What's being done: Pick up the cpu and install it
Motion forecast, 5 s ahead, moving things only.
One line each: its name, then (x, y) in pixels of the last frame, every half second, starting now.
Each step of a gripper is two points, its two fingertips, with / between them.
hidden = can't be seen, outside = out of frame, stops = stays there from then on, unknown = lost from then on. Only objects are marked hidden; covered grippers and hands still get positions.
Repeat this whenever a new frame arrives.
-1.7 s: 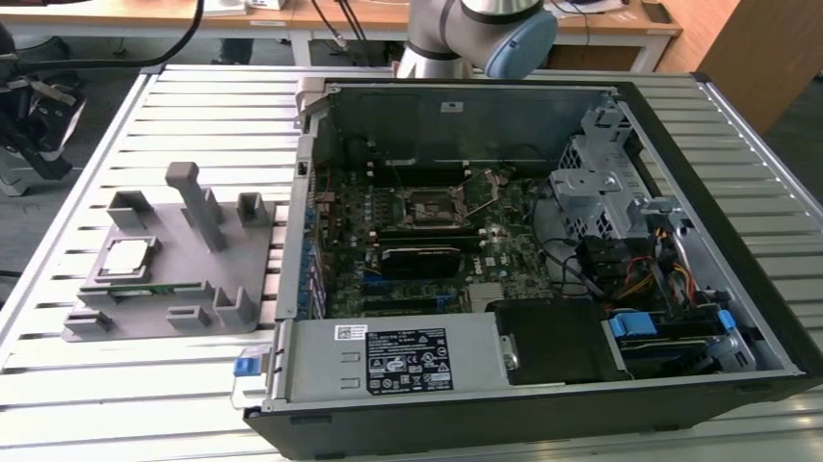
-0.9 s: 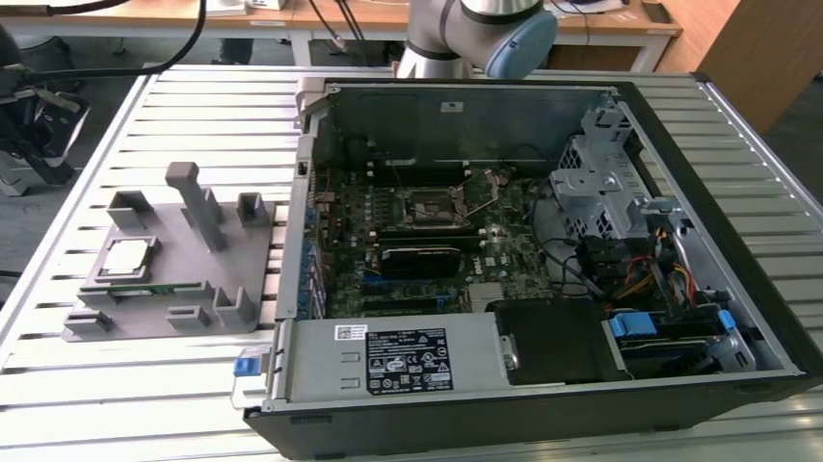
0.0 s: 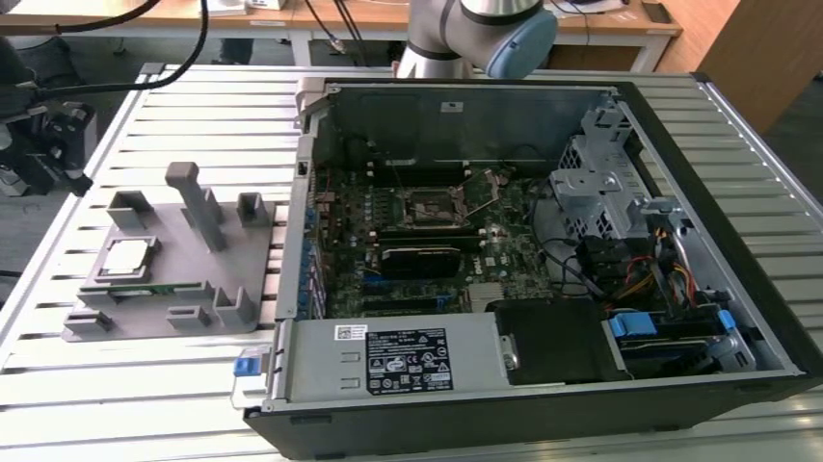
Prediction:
gripper: (89, 197)/(58, 196) (101, 202)/(53, 200) (108, 204)/(51, 204) (111, 207)/(54, 207) (113, 210)/(57, 210) (116, 213)/(60, 213) (121, 216)/(60, 216) (124, 220)/(64, 220) (128, 222)/(68, 222) stops

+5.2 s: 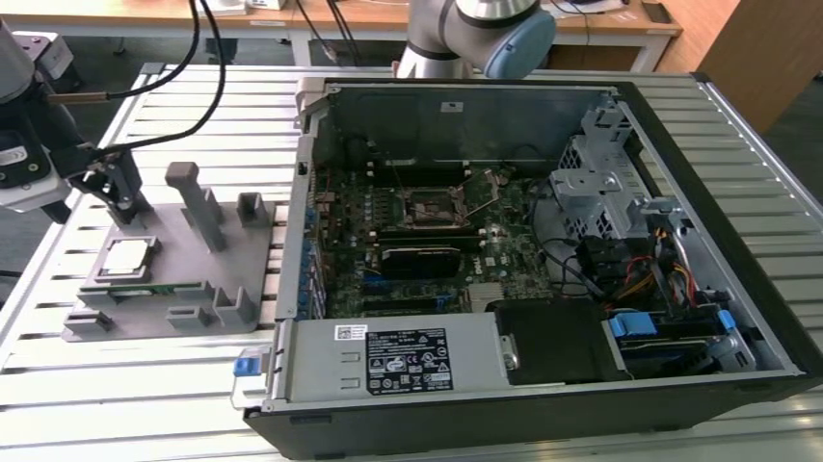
gripper: (131, 224)/(74, 223) (131, 226)/(74, 226) (132, 229)/(75, 229) (133, 232)/(77, 232) (135, 236)/(80, 236) (137, 239)/(82, 239) (139, 243)/(85, 243) (141, 247)/(88, 247) (143, 250)/(90, 250) stops

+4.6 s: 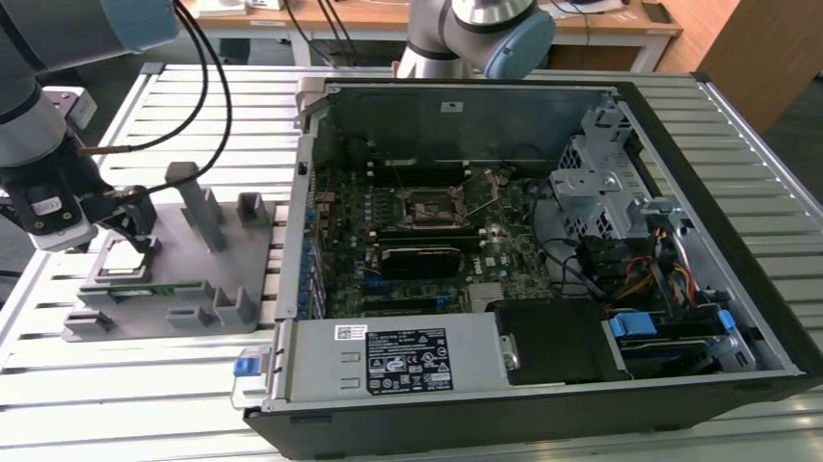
gripper: (145, 252)/(93, 252) (147, 254)/(94, 254) (149, 255)/(97, 255) (151, 257)/(99, 257) (152, 259)/(101, 259) (153, 260)/(103, 260) stops

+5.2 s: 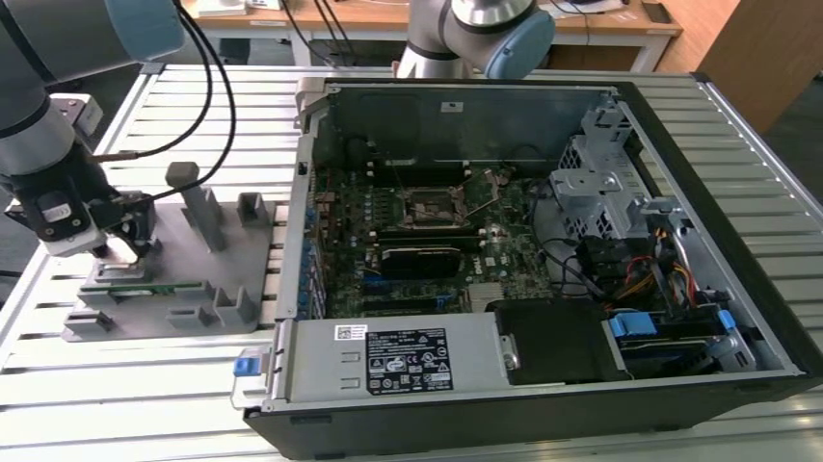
silver square CPU: (120, 250) (116, 246) (113, 243) (111, 240) (108, 237) (105, 235) (103, 232) (100, 229) (98, 228) (95, 223) (91, 218)
gripper: (144, 256)/(107, 256) (141, 253)/(105, 253) (140, 250)/(102, 250) (138, 248)/(100, 248) (135, 244)/(97, 244) (133, 241)/(95, 241) (131, 239)/(93, 239) (130, 236)/(91, 236) (129, 234)/(89, 234) (126, 231)/(87, 231) (121, 224)/(81, 224)

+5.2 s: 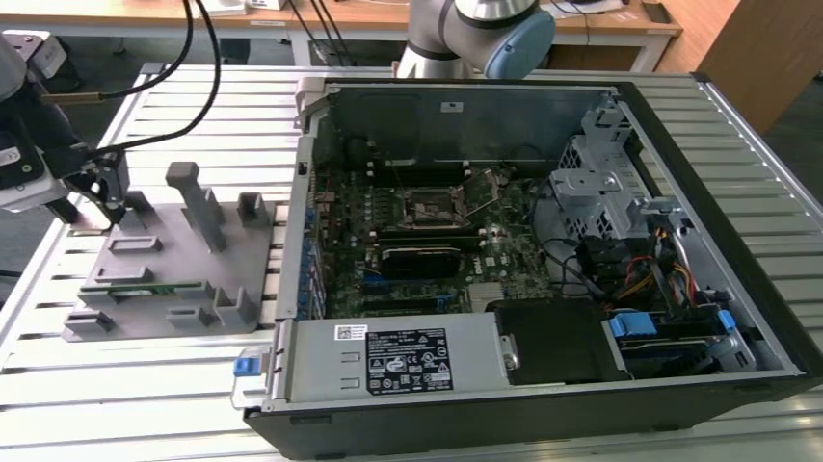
silver square CPU: (90, 216) (87, 213) (85, 209) (83, 206) (81, 204) (78, 202) (74, 199) (71, 195) (67, 192) (64, 188) (61, 185)
gripper: (120, 223)/(80, 223) (118, 220)/(77, 219) (116, 216)/(74, 216) (114, 214)/(72, 214) (112, 211)/(70, 211) (110, 208)/(67, 208) (107, 205)/(65, 205) (105, 201)/(62, 201) (101, 197)/(58, 197) (99, 193)/(55, 193) (96, 189)/(52, 189)

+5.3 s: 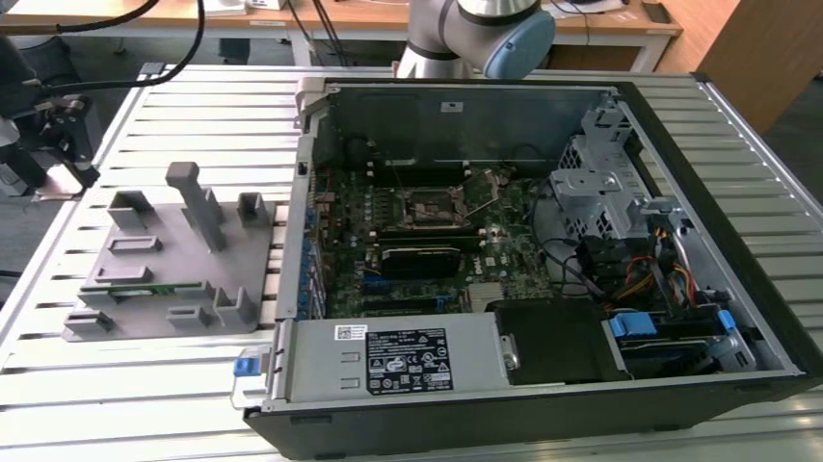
silver square CPU: (58, 182) (54, 177) (50, 172) (45, 167) (40, 161) (35, 155) (31, 150) (32, 149) (40, 149) (47, 148) (54, 148)
gripper: (94, 187)/(50, 187) (91, 183)/(46, 182) (88, 178)/(42, 177) (84, 173)/(38, 172) (80, 168)/(33, 167) (77, 162)/(29, 162) (72, 157)/(24, 156) (75, 156)/(27, 155) (82, 156)/(33, 155) (87, 155)/(39, 154) (94, 155)/(46, 154)

